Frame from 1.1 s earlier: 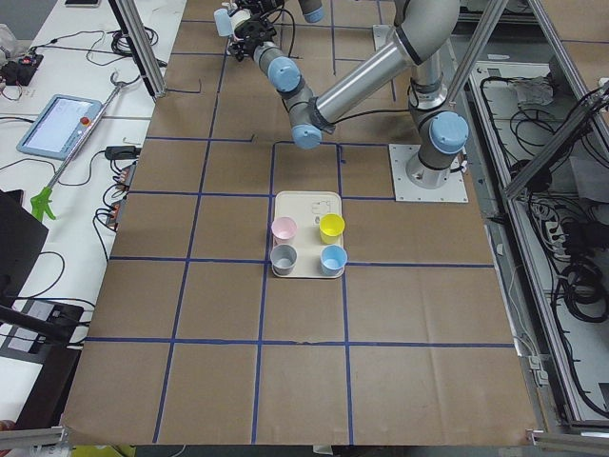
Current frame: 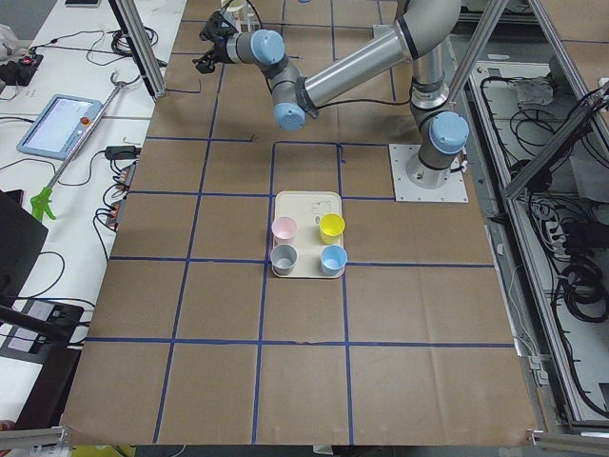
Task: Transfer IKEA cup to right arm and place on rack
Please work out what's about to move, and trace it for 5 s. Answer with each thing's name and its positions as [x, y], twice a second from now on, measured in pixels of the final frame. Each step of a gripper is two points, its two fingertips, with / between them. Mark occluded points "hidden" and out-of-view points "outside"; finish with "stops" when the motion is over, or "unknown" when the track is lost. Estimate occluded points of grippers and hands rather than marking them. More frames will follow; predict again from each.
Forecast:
robot's left gripper: [196, 63]/[210, 41] [218, 77]/[224, 55] [266, 90]/[268, 69] [277, 85]/[279, 65] stops

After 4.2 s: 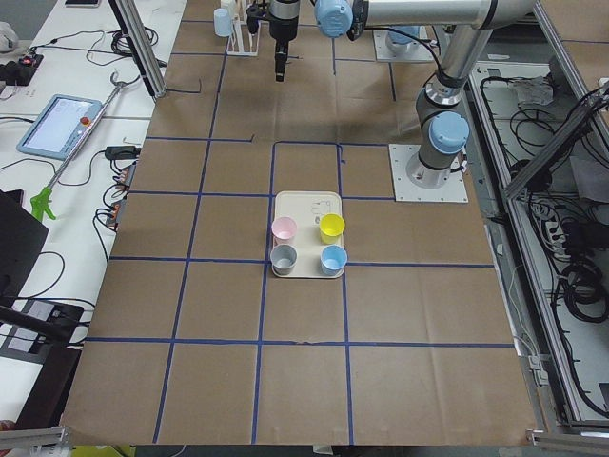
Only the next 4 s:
robot's right gripper: outside outside [286, 3]/outside outside outside outside stops

